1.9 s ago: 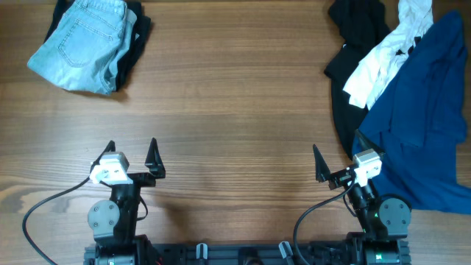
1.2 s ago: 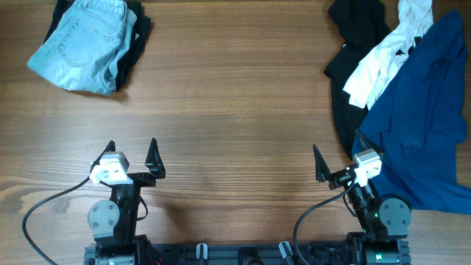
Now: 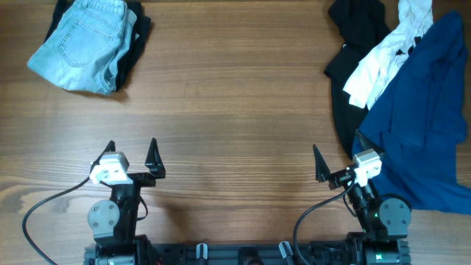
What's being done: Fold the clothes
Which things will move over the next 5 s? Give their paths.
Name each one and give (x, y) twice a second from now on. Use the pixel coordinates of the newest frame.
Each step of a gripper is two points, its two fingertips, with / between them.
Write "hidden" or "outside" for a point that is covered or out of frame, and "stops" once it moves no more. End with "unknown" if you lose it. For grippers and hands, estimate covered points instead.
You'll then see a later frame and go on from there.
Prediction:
robot's left gripper: (113, 142)/(152, 140) (113, 142)/(152, 140) (113, 142)/(152, 140) (113, 142)/(152, 140) (113, 142)/(152, 140) (117, 140)/(156, 141) (108, 122)/(149, 121) (104, 92)/(144, 85) (117, 93)/(152, 83) (116, 87)/(152, 77) (116, 87)/(152, 77)
robot's right gripper: (315, 144)/(354, 130) (315, 144)/(354, 130) (315, 144)/(353, 130) (315, 144)/(354, 130) (318, 143)/(358, 129) (322, 139)/(366, 124) (334, 110)/(383, 93) (327, 63)/(368, 49) (345, 66)/(382, 70) (390, 94)/(416, 109) (389, 103)/(408, 114)

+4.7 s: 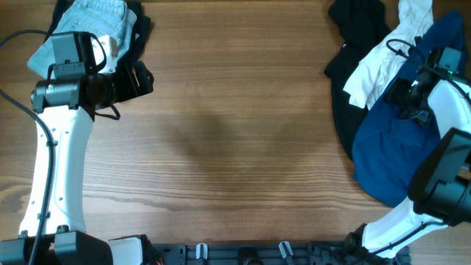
blue shirt: (419, 124) (419, 124) (419, 124) (419, 124) (415, 125) (380, 133) (304, 140) (243, 146) stops
white shirt with black print: (390, 56) (390, 56) (390, 56) (390, 56) (390, 56) (387, 64) (381, 77) (375, 87) stops
black garment: (356, 68) (356, 68) (356, 68) (356, 68) (356, 68) (354, 65) (350, 56) (346, 50) stops
robot's left gripper: (116, 87)/(152, 77) (116, 87)/(152, 77) (116, 87)/(152, 78) (116, 87)/(152, 78) (116, 86)/(152, 77) (117, 82)/(152, 73) (92, 86)/(125, 70) (64, 94)/(97, 73) (71, 95)/(103, 75) (140, 81)/(174, 77) (175, 85)/(207, 86)
robot's right gripper: (387, 99)/(411, 114) (392, 102)/(411, 113) (392, 107)/(403, 114) (398, 111)/(398, 112) (401, 98)/(402, 98) (363, 70)/(364, 70) (233, 85)/(233, 85) (170, 153)/(172, 149) (186, 128)/(202, 109) (298, 57)/(323, 56) (308, 81)/(327, 85)

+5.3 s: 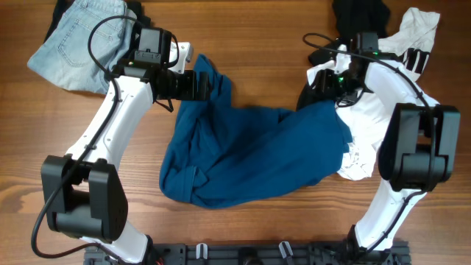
blue shirt: (243, 146) (243, 147) (243, 147) (243, 147) (243, 147) (243, 147) (243, 147) (243, 147) (240, 146) (234, 146) (228, 149)
white shirt with black print: (377, 91) (399, 97) (415, 99) stops
black garment: (346, 50) (365, 55) (380, 57) stops
robot's left gripper: (178, 85)/(210, 88) (176, 85)/(208, 88) (175, 85)/(207, 88) (176, 84)/(210, 90) (178, 86)/(203, 91) (189, 91)/(208, 96) (197, 93)/(207, 96) (200, 97)/(205, 98) (173, 89)/(173, 89) (137, 104)/(138, 104) (96, 121)/(111, 111)
robot's right gripper: (312, 92)/(330, 97) (367, 89)/(385, 98) (390, 84)/(412, 94) (383, 52)/(413, 63) (354, 49)/(388, 54) (353, 50)/(387, 55) (352, 54)/(385, 60) (352, 56)/(384, 61) (350, 59)/(381, 65) (344, 64)/(374, 70) (341, 74)/(372, 82)

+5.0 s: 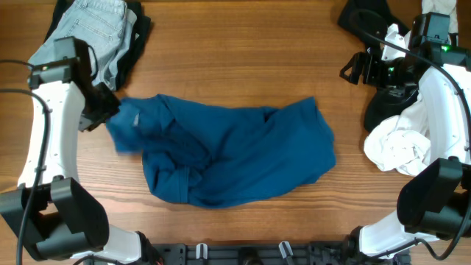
robot's left gripper: (96, 121)/(111, 111) (110, 111)/(138, 98) (170, 158)/(197, 153) (170, 188)/(192, 179) (178, 188)/(196, 181) (177, 188)/(191, 182) (184, 183)/(186, 182) (187, 178)/(187, 178) (183, 173)/(192, 170) (182, 178)/(192, 174) (184, 177)/(190, 174)
robot's right gripper: (341, 74)/(372, 82) (344, 85)/(376, 93) (347, 87)/(381, 97) (347, 87)/(381, 96) (347, 87)/(381, 96) (348, 81)/(381, 90) (347, 80)/(381, 89) (347, 81)/(380, 90) (347, 79)/(381, 88) (348, 75)/(382, 83) (349, 72)/(383, 81)

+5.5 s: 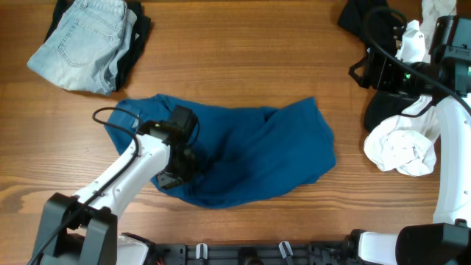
blue shirt: (227, 149) (223, 134) (220, 119) (214, 111) (209, 108) (212, 111) (223, 113) (233, 115) (247, 113) stops
robot's left gripper: (185, 178)/(185, 178) (174, 92)/(174, 92) (151, 45)/(151, 45) (141, 25)/(141, 24) (142, 32)/(143, 32) (143, 35)/(143, 35) (116, 48)/(117, 48) (101, 69)/(102, 69) (129, 51)/(129, 51) (144, 54)/(145, 54) (144, 55)/(144, 55)
robot's right gripper: (351, 72)/(379, 79) (340, 83)/(370, 89) (298, 114)/(326, 111) (286, 142)/(311, 146) (278, 161)/(300, 164) (290, 156)/(290, 156) (356, 121)/(356, 121) (397, 106)/(397, 106) (380, 77)/(381, 77) (341, 70)/(346, 71) (331, 107)/(344, 111)

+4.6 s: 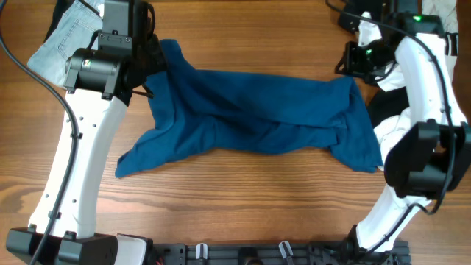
blue shirt: (246, 114) (246, 115) (246, 115) (246, 115) (246, 115) (246, 115) (247, 115) (245, 105) (239, 79) (235, 79) (191, 169)
robot's left gripper: (144, 54)/(144, 54) (144, 56)/(145, 56) (145, 56)/(145, 56) (145, 57)/(145, 56) (145, 57)/(145, 56) (145, 57)/(145, 57) (145, 57)/(145, 57) (135, 42)/(136, 42) (85, 8)/(85, 8) outside outside
robot's right gripper: (336, 71)/(341, 72) (328, 115)/(341, 118) (330, 119)/(343, 123) (332, 121)/(347, 125) (332, 123)/(346, 127) (336, 122)/(343, 124) (342, 107)/(342, 107) (350, 83)/(350, 83) (421, 37)/(421, 37) outside outside

